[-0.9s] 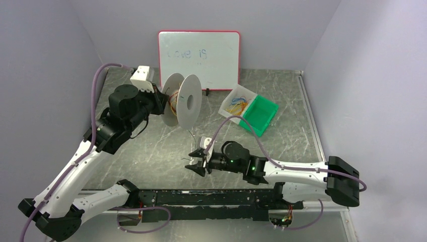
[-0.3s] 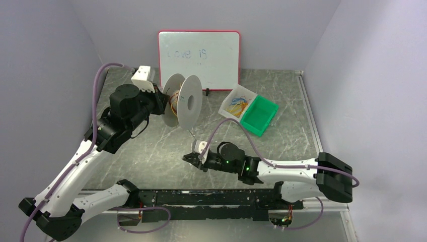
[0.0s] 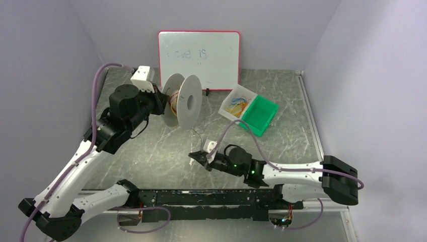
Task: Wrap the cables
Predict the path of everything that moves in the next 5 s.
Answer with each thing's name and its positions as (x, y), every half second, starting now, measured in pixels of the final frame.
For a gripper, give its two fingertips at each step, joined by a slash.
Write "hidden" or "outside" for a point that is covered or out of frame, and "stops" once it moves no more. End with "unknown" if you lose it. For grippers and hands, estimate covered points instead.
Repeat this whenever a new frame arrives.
white cable spool: (182, 101) (185, 106) (190, 119) (193, 129) (192, 129) (193, 125) (192, 123) (192, 122) (196, 126) (202, 132) (208, 137)
thin cable: (183, 111) (188, 114) (193, 121) (196, 126) (195, 124) (194, 121) (191, 122) (191, 123) (195, 126) (201, 132) (207, 138)
robot's left gripper: (167, 96)/(168, 96) (168, 100)/(168, 100) (172, 112)/(173, 112) (178, 121)/(178, 121) (180, 121)/(181, 122) (182, 121)/(182, 121) (183, 118)/(183, 119) (181, 117)/(182, 117) (184, 123)/(184, 123) (186, 131)/(186, 131) (192, 136)/(193, 136)
robot's right gripper: (189, 154)/(189, 154) (219, 142)/(219, 142) (232, 124)/(232, 124) (243, 103)/(243, 103) (233, 84)/(233, 84) (209, 83)/(209, 83) (184, 109)/(184, 109) (181, 126)/(181, 126) (186, 134)/(186, 134) (193, 142)/(193, 142) (202, 145)/(202, 145)

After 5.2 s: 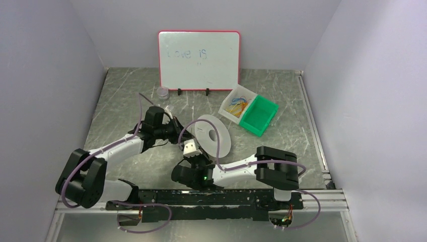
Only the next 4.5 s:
white cable spool: (211, 137) (224, 136) (230, 133) stops
thin cable: (209, 138) (224, 136) (230, 134) stops
robot's left gripper: (194, 137)/(194, 136) (193, 132)/(194, 131) (191, 134)/(193, 132) (185, 131)/(188, 128) (173, 123)/(178, 121) (158, 113)/(167, 111) (149, 112)/(167, 109) (150, 111)/(168, 108) (151, 106)/(169, 107) unknown
robot's right gripper: (204, 145)/(204, 145) (218, 150)/(219, 149) (217, 148)/(221, 146) (212, 150)/(219, 146) (199, 155)/(207, 150) (194, 142)/(205, 136) (209, 120)/(227, 116) (238, 110)/(257, 113) (247, 115)/(266, 118) unknown

